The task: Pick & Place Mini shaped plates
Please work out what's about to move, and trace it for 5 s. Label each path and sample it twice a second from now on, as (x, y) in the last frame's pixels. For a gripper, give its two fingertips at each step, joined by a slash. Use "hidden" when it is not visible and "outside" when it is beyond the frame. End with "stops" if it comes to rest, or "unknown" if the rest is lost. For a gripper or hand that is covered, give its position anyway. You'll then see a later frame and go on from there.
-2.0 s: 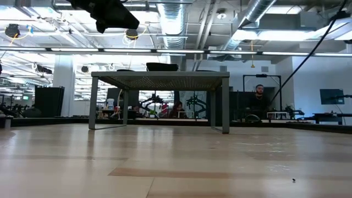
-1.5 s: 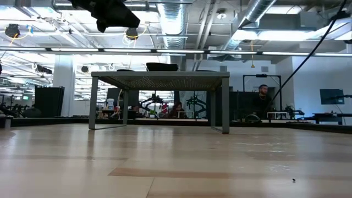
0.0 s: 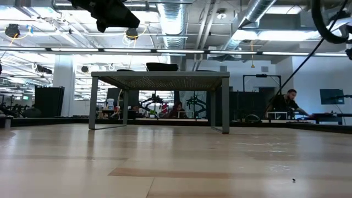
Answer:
dark mini shaped plate: hidden hidden (351, 88) (239, 53) (216, 58) (210, 68) (207, 74) stops
robot's left gripper: (137, 25)/(138, 23) (137, 25)/(138, 22) (137, 25)/(138, 22) (138, 24)/(138, 22) (138, 25)/(138, 23) (137, 25)/(138, 23) (137, 25)/(138, 23) (137, 25)/(138, 23) (138, 23)/(139, 21) (140, 18)/(141, 16) (141, 15)/(142, 13)
robot's right gripper: outside outside outside (235, 49)/(235, 49) (216, 58)/(216, 58) (211, 61)/(211, 61) (218, 49)/(217, 50) (273, 24)/(272, 27) outside outside outside

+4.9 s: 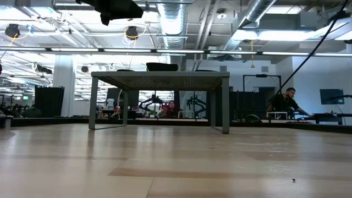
dark mini shaped plate: hidden hidden hidden hidden hidden (211, 61) (209, 63) (208, 68) (206, 73) stops
robot's left gripper: (141, 15)/(142, 13) (141, 15)/(142, 13) (141, 14)/(142, 12) (142, 12)/(143, 10) (142, 12)/(143, 10) (142, 13)/(143, 10) (142, 14)/(143, 11) (143, 16)/(144, 13) (143, 16)/(144, 13) (114, 2)/outside outside
robot's right gripper: outside outside outside outside (263, 41)/(263, 41) (212, 40)/(212, 40) (204, 51)/(204, 51) (206, 52)/(206, 52) (203, 48)/(201, 47) (228, 8)/(225, 11) (248, 35)/(246, 37)

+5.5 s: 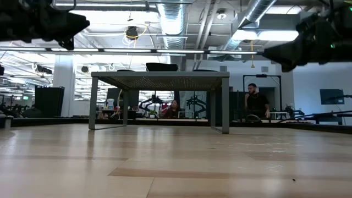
robot's left gripper: (88, 21)/(85, 18) (88, 29)/(85, 26) stops

